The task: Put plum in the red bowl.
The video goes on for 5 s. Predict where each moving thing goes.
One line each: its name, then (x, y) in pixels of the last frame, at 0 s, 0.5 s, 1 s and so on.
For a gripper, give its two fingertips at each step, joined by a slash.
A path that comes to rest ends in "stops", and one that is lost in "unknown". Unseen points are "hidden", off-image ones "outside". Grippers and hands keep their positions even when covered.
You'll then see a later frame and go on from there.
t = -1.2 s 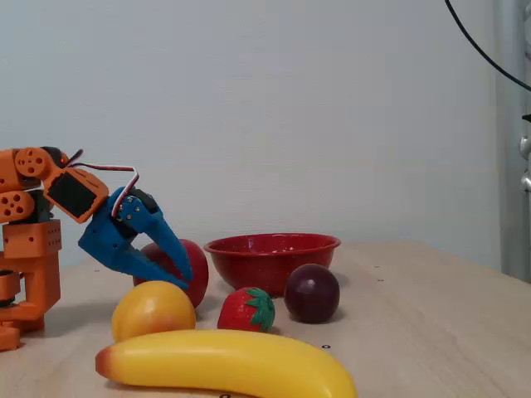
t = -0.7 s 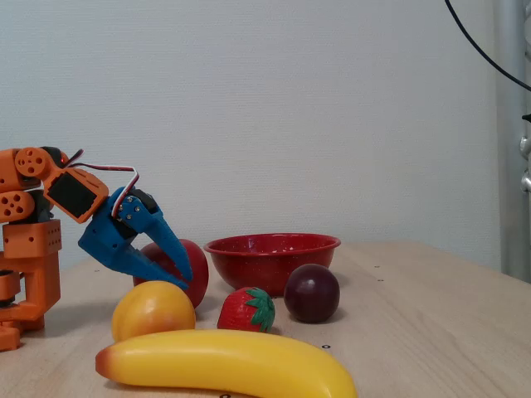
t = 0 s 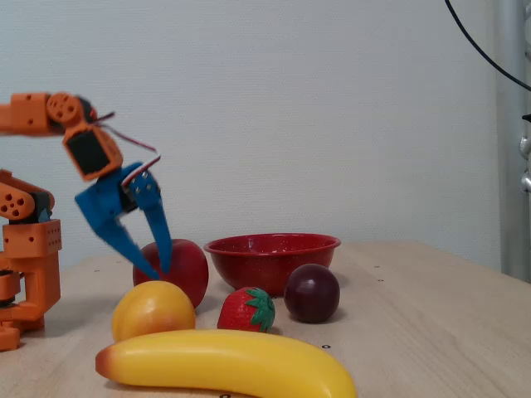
dark purple plum: (312, 294) (312, 294) (312, 294) (312, 294) (312, 294) (312, 294) (312, 294) (313, 294) (314, 294) (308, 292) (295, 287)
blue gripper: (157, 278)/(166, 272) (190, 262)/(246, 238) (219, 255)/(316, 217) (238, 283)/(342, 249) (257, 310)/(368, 280) (262, 315)/(373, 284) (273, 320)/(382, 284) (286, 319)/(389, 279) (287, 319)/(377, 291) (281, 317)/(354, 306) (265, 311)/(334, 305)

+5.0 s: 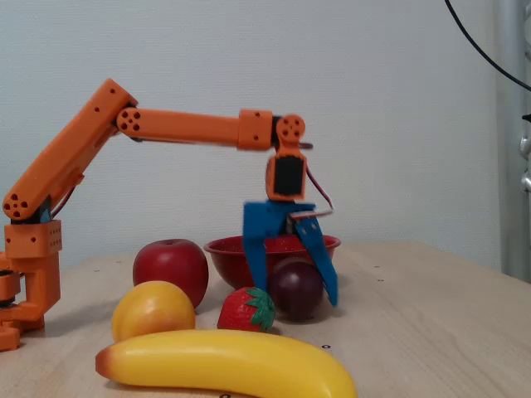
dark purple plum: (295, 287) (285, 262) (274, 238) (269, 225) (287, 259) (289, 259) (278, 259) stops
blue gripper: (265, 311)/(334, 305) (261, 288)/(319, 273) (257, 264)/(304, 241) (254, 248)/(292, 219) (253, 259)/(292, 236) (255, 237)/(280, 223) (250, 184)/(259, 175) (242, 192)/(246, 183) (233, 216)/(236, 207) (224, 240)/(226, 230) (200, 272)/(202, 263)

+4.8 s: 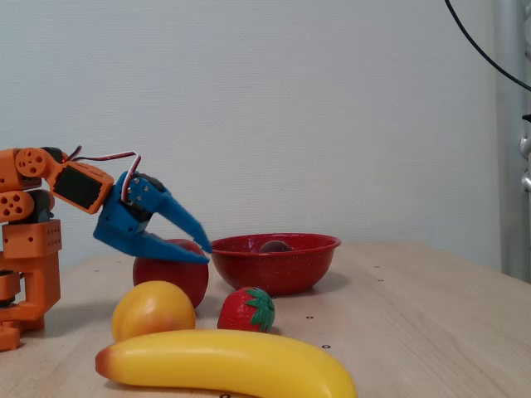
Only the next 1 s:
blue gripper: (208, 261)/(211, 252) (187, 288)/(190, 279) (187, 288)/(190, 279)

